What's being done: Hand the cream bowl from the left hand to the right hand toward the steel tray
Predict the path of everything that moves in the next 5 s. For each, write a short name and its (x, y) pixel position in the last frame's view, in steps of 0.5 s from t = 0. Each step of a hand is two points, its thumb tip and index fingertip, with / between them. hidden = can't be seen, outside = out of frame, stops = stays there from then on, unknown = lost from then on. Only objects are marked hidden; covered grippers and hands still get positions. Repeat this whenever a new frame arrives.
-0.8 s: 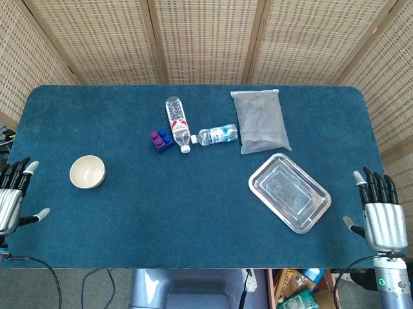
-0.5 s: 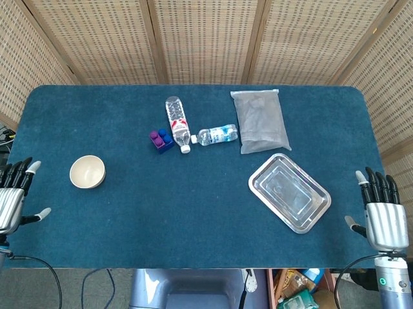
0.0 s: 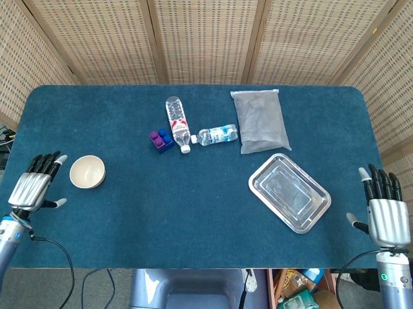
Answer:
cream bowl: (87, 172) (88, 171) (89, 166) (136, 167) (206, 189) (206, 198) (206, 196) stops
left robot hand: (65, 200)/(66, 156) (80, 191)/(83, 170) (86, 184)/(88, 175) (126, 183)/(129, 177) (191, 200)/(197, 194) (191, 207)/(208, 196) (151, 185)/(169, 149) (79, 179)/(70, 133) (47, 179)/(26, 130) (49, 179)/(29, 131) (51, 180)/(31, 132)
right robot hand: (348, 214)/(361, 169) (351, 212)/(365, 166) (352, 211)/(367, 165) (354, 210)/(371, 165) (363, 210)/(385, 164) (365, 209)/(387, 164) (356, 211)/(373, 165) (300, 213)/(289, 173) (245, 215)/(220, 187) (226, 217)/(205, 199) (222, 214)/(208, 202)

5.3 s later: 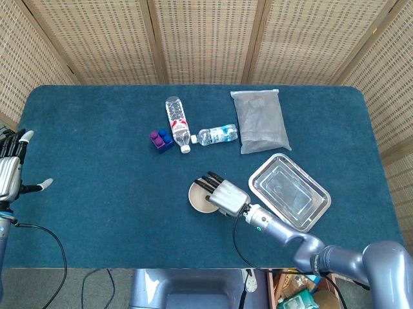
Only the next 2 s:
cream bowl: (206, 195) (214, 185) (242, 179) (279, 181) (289, 185)
left robot hand: (52, 180)/(32, 132) (53, 181)/(35, 133) (56, 182)/(39, 134) (58, 183)/(43, 135) (59, 184)/(44, 136)
right robot hand: (219, 211)/(209, 201) (226, 201)/(217, 192) (254, 196)/(245, 186) (291, 198)/(282, 188) (302, 204)/(288, 187)

